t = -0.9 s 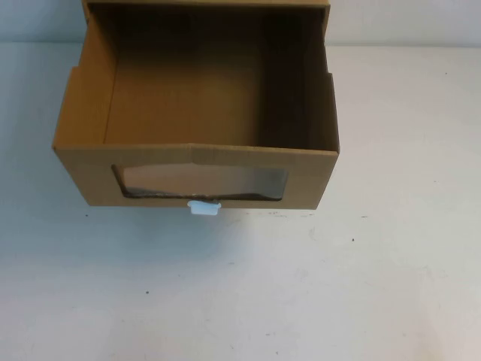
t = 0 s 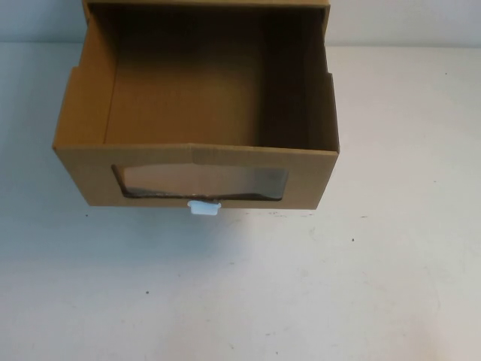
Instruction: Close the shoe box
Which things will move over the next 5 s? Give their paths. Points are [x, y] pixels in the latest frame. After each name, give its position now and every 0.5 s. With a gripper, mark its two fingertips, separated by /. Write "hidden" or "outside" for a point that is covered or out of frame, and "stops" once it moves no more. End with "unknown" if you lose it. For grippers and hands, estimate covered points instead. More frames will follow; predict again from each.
brown cardboard shoe box drawer: [198, 110] [198, 110] [198, 110] [198, 110] [198, 110] [198, 110] [198, 110] [198, 110] [205, 97] [210, 76] [213, 62]
right gripper: outside outside outside outside [479, 317]/[479, 322] [388, 282]/[390, 291] [274, 238]/[278, 253] [192, 180]/[196, 195] [183, 130]/[186, 145] [202, 64]/[204, 78] [197, 32]/[198, 46]

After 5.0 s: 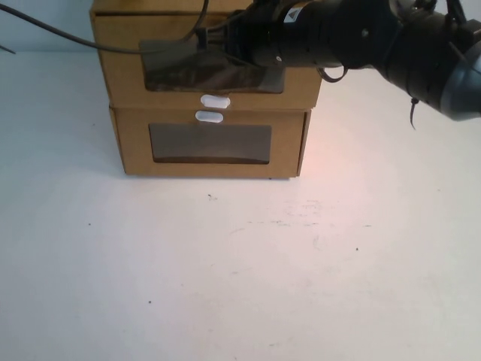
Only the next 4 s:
brown cardboard shoe box drawer: [213, 62] [215, 59] [213, 50] stops
right gripper: [197, 32]/[198, 46] [201, 34]/[204, 47] [311, 17]/[314, 36] outside [455, 356]/[467, 340] outside [464, 356]/[474, 347] outside outside

